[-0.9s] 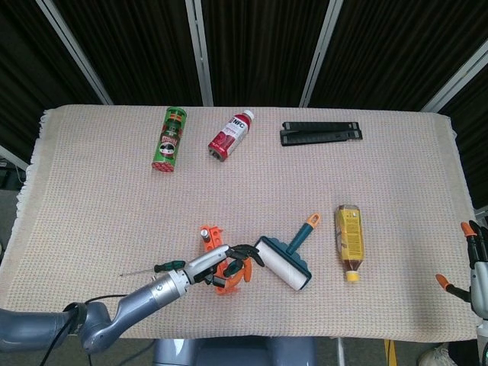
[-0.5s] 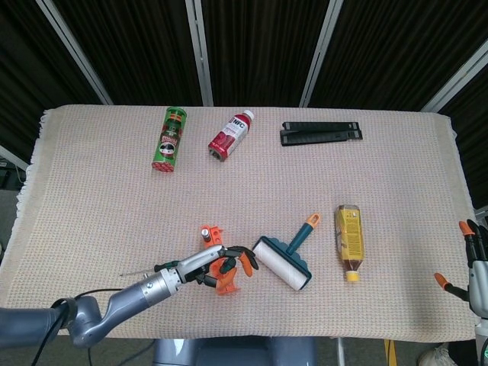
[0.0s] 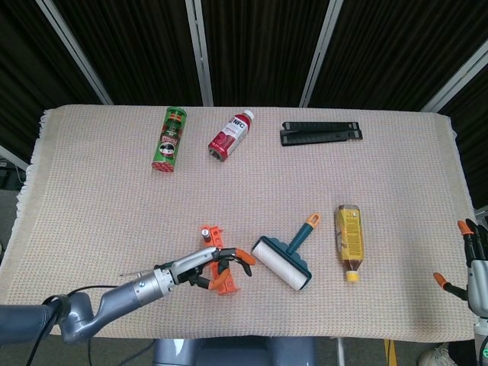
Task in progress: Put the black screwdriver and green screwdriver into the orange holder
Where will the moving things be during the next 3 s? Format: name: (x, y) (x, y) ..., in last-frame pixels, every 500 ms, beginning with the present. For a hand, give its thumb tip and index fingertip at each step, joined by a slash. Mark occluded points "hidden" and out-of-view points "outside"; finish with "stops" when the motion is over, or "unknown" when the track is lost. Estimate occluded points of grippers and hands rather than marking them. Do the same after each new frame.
black-handled screwdriver: (223, 271) (219, 273) (217, 274) (217, 281) (218, 287) stops
left robot hand: (228, 271)/(255, 263) (224, 273)/(252, 261) (220, 275)/(249, 265) (220, 283)/(249, 270) (221, 280)/(248, 267) (212, 266)/(239, 251) (144, 227)/(161, 208)
right robot hand: (435, 274)/(459, 221) (434, 273)/(459, 221) (434, 272)/(458, 220) (433, 271)/(457, 220) (433, 271)/(457, 220) (434, 271)/(456, 220) (433, 268)/(450, 216)

